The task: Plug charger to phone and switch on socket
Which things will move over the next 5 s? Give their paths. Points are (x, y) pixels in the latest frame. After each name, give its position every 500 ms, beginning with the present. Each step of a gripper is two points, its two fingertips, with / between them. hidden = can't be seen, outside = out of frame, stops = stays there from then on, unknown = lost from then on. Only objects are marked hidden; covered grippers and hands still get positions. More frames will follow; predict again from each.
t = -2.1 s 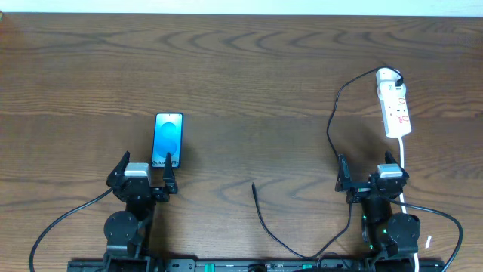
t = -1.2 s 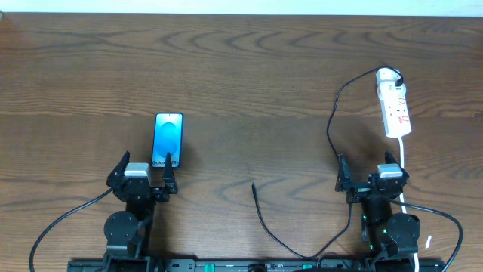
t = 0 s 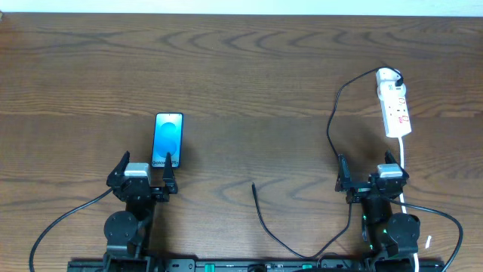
robot's left gripper: (130, 154)/(168, 155) (130, 154)/(167, 155) (130, 154)/(167, 155) (130, 154)/(167, 155) (130, 154)/(168, 155) (126, 154)/(164, 154) (113, 148)/(154, 146) (105, 116)/(148, 114) (103, 82)/(147, 83) (100, 74)/(142, 75) (105, 73)/(144, 76)

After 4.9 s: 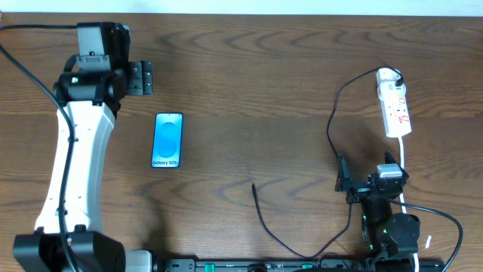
robot's left gripper: (102, 71)/(142, 73) (115, 85)/(152, 86) (119, 90)/(150, 91) (116, 96)/(156, 95) (115, 88)/(155, 86) (128, 100)/(166, 99) (140, 120)/(175, 120) (144, 134)/(178, 132) (148, 135)/(181, 133) stops

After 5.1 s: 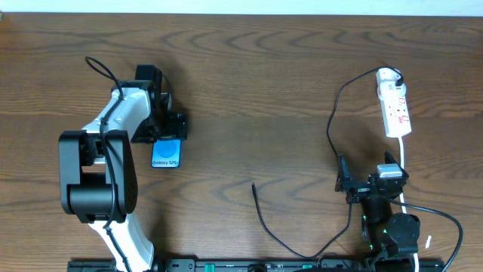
robot's left gripper: (149, 139)/(182, 137) (149, 139)/(182, 137) (149, 139)/(181, 138) (149, 139)/(182, 138) (155, 138)/(188, 140) (156, 138)/(188, 140) (156, 139)/(188, 140) (155, 139)/(188, 140) (156, 140)/(188, 141) stops

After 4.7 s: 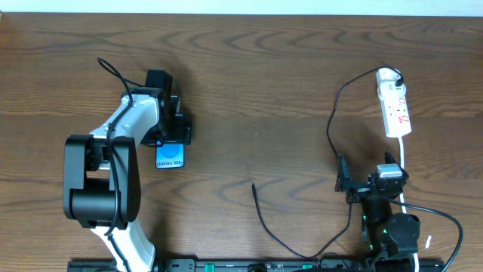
blue-screen smartphone: (171, 141) (171, 141) (171, 141) (171, 141) (171, 141) (171, 141) (171, 141) (171, 140) (171, 134) (184, 126) (208, 116)
robot's left gripper: (158, 140)/(186, 142) (159, 141)/(184, 142) (160, 140)/(184, 142) (160, 140)/(184, 142) (160, 140)/(184, 142) (160, 140)/(184, 142) (160, 140)/(184, 142) (160, 138)/(184, 140) (159, 134)/(184, 136) (166, 126)/(191, 127) (201, 118)/(219, 109)

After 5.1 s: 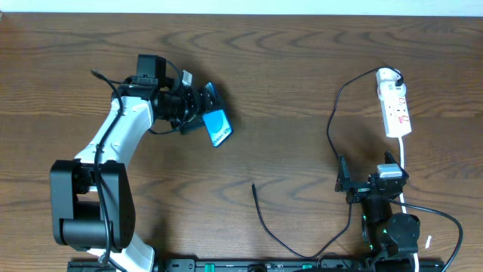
blue-screen smartphone: (214, 114) (228, 116) (232, 113) stops
robot's left gripper: (205, 120)/(222, 107) (225, 124)/(231, 98) (230, 124)/(234, 95) stops

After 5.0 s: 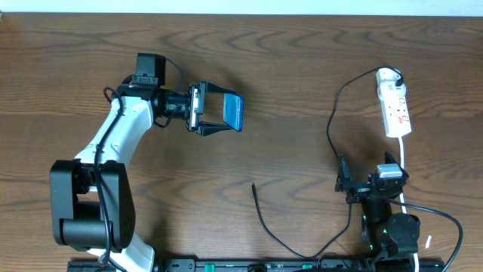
blue-screen smartphone: (233, 112) (230, 101) (227, 90) (221, 79) (215, 68) (213, 59) (212, 54) (214, 54) (216, 54) stops
robot's left gripper: (231, 124)/(235, 94) (229, 119)/(234, 92) (226, 103)/(232, 79) (218, 88)/(225, 66) (213, 77)/(219, 54) (210, 68)/(216, 45) (209, 63)/(214, 41) (214, 64)/(221, 42) stops
robot's right gripper: (342, 157)/(383, 153) (342, 157)/(383, 153) (342, 157)/(383, 153) (342, 157)/(383, 153) (342, 157)/(383, 153) (342, 157)/(383, 153) (347, 153)/(390, 150) (349, 151)/(392, 149) (348, 136)/(392, 132) (311, 99)/(347, 83) (280, 93)/(298, 69)

